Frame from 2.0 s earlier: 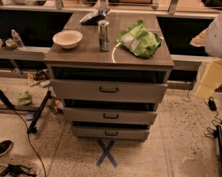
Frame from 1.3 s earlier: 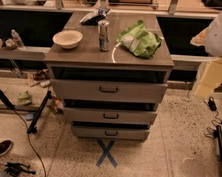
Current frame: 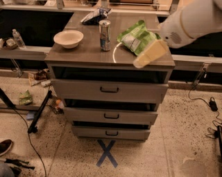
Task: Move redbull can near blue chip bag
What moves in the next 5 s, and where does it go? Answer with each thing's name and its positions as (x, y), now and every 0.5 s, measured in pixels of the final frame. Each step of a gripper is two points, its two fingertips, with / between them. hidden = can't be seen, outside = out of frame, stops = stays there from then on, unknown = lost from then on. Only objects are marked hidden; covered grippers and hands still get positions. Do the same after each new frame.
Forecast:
silver and blue Red Bull can: (104, 36) (104, 36) (104, 36) (104, 36) (104, 36) (104, 36) (104, 36) (104, 35) (104, 35) (102, 28) (100, 22)
robot gripper with yellow fingers: (136, 65)/(153, 30) (127, 61)/(143, 31) (118, 57)/(134, 31) (111, 53)/(127, 31) (104, 49)/(120, 31) (99, 46)/(113, 30) (93, 43)/(107, 29) (95, 40)/(104, 30) (97, 36)/(101, 30) (95, 29)/(99, 24) (93, 22)/(97, 18)

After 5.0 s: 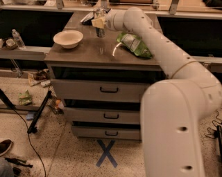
silver and blue Red Bull can: (100, 22) (97, 22) (94, 21) (93, 21) (93, 20) (94, 19) (97, 15) (96, 14) (95, 16) stops
robot gripper with yellow fingers: (93, 22)/(97, 18) (90, 21)/(95, 17) (88, 20)/(93, 16) (86, 19)/(91, 15) (87, 19)/(91, 15) (88, 18)/(92, 14) (90, 15)/(95, 11) (89, 14)/(94, 10) (88, 16)/(94, 12) (82, 17)/(95, 10) (85, 16)/(100, 8)

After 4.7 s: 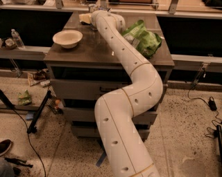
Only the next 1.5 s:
robot gripper with yellow fingers: (80, 17)/(95, 10) (88, 16)/(102, 8) (96, 14)/(108, 6) (101, 13)/(113, 5)

